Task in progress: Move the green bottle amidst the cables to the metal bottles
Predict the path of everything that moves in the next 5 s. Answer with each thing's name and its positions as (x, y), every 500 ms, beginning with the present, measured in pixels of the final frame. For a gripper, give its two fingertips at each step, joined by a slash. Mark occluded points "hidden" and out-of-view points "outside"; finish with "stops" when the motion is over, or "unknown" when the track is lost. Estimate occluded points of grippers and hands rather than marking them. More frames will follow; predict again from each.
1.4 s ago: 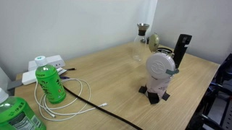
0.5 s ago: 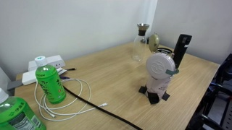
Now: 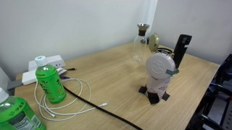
black two-finger gripper: outside outside (150, 10)/(152, 8) (134, 15)/(137, 12) (131, 16)/(133, 12) (110, 17)/(116, 13) (78, 25)/(87, 19) (38, 37)/(53, 26) (28, 57)/(41, 41) (32, 67)/(41, 49) (38, 66)/(44, 52)

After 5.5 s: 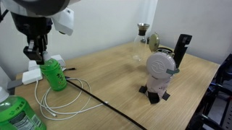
small green tea bottle with white cap: (53, 72) (54, 61) (55, 49) (75, 34) (97, 29) (113, 37) (126, 48) (127, 54) (129, 57) stops
black two-finger gripper: (41, 64)/(45, 55) (41, 50)/(46, 41) (42, 36)/(46, 27) (64, 19)/(68, 14) (90, 16)/(94, 11) (107, 23)/(111, 19) (121, 34)/(126, 31) (124, 41)/(130, 36) (125, 42)/(132, 37) (123, 39)/(134, 35) (124, 32)/(136, 28)

